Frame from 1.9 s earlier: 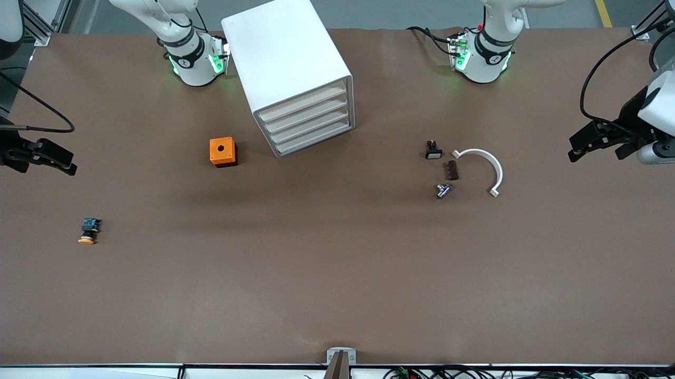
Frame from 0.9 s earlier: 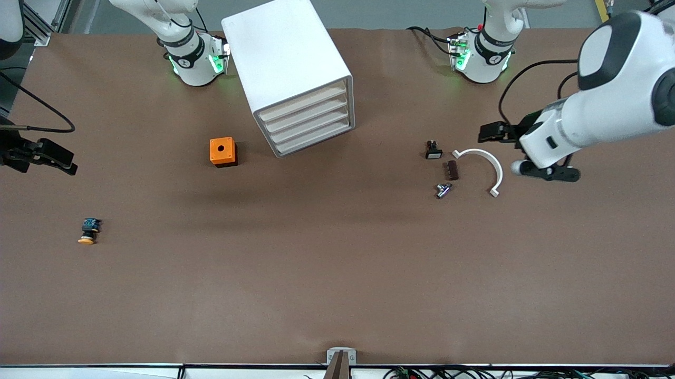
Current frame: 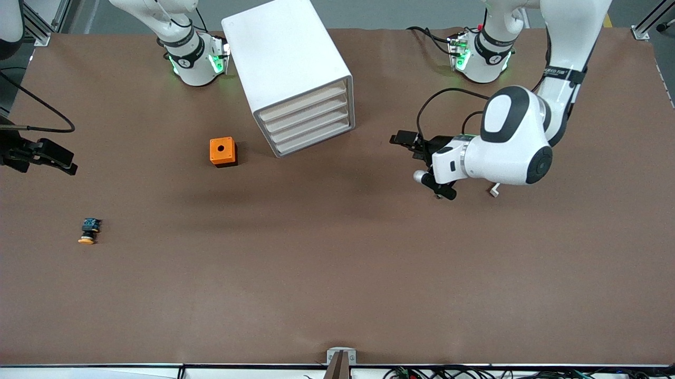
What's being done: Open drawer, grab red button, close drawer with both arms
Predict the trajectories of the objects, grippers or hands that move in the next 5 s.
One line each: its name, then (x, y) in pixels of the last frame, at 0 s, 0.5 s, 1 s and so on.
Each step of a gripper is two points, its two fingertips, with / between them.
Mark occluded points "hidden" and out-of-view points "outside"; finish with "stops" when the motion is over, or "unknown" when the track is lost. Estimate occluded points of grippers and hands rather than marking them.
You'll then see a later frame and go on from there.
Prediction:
white drawer: (296, 94) (296, 94) (296, 94) (296, 94) (296, 94) (296, 94) (296, 94) (296, 94) (298, 97) (306, 114) (315, 133)
red push button: hidden hidden hidden hidden hidden hidden hidden hidden hidden (309, 129) (319, 148)
robot's left gripper: (391, 140)/(412, 154) (372, 138)/(387, 153) (346, 124)/(355, 138) (330, 117)/(335, 129) (317, 113)/(321, 125) (310, 112)/(314, 121) (304, 109)/(307, 116) (303, 111)/(304, 113) (306, 117)/(307, 119) (317, 141)/(318, 143) (327, 160)/(328, 161)
robot's right gripper: (29, 169)/(74, 171) (29, 169)/(74, 171) (29, 169)/(74, 171) (35, 167)/(79, 169) (64, 160)/(106, 165) (118, 142)/(157, 154) (168, 126)/(202, 143) (188, 121)/(221, 141) (208, 125)/(238, 146) (236, 131)/(264, 153) (265, 128)/(289, 152)

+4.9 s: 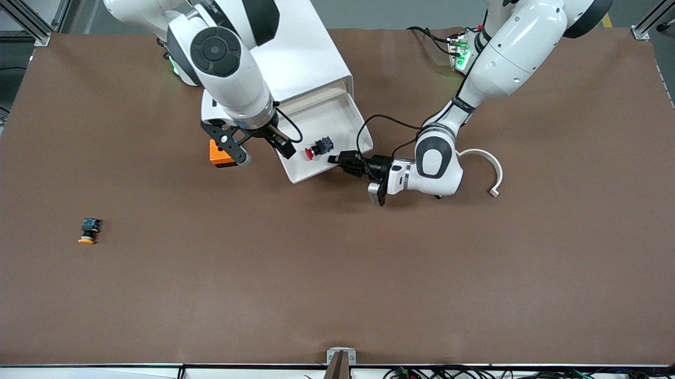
red push button: (319, 147) (320, 148) (320, 148) (320, 148) (320, 148) (320, 148) (320, 148) (306, 148) (241, 151) (165, 177) (131, 211)
robot's left gripper: (327, 159)/(328, 161) (332, 163)/(338, 169) (360, 175)/(377, 181) (407, 191)/(432, 201) (419, 205)/(450, 202) (419, 212)/(449, 202) (403, 214)/(431, 202) (383, 211)/(411, 198) (365, 205)/(392, 192) (347, 190)/(373, 179) (330, 174)/(355, 163)
robot's right gripper: (261, 129)/(286, 152) (283, 135)/(306, 158) (301, 134)/(323, 155) (304, 134)/(325, 156) (308, 135)/(327, 157) (312, 136)/(329, 156) (316, 140)/(327, 152) (312, 139)/(321, 149) (244, 135)/(255, 146) (151, 164)/(166, 171) (127, 203)/(142, 206)

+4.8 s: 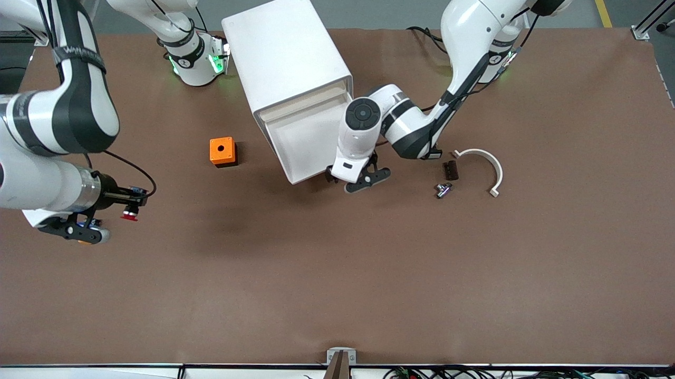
white drawer: (315, 134) (310, 122) (304, 109) (297, 95) stops
red push button: (132, 205) (128, 223) (128, 226) (128, 229) (131, 231) (134, 233) stops
robot's left gripper: (335, 180)/(361, 169) (322, 166)/(348, 155) (312, 154)/(338, 143) (301, 137)/(327, 127) (297, 130)/(322, 119) (300, 138)/(325, 127) (343, 188)/(370, 178) (385, 205)/(416, 197) (455, 209)/(491, 207) (536, 185)/(577, 186) (572, 160)/(616, 159)
robot's right gripper: (129, 195)/(144, 198) (123, 215)/(137, 217) (118, 222)/(131, 222) (121, 223)/(134, 224) (124, 230)/(136, 230) (129, 230)/(141, 231) (122, 230)/(144, 232) (88, 220)/(121, 221) (58, 196)/(97, 197) (40, 182)/(82, 183) (18, 156)/(63, 160)

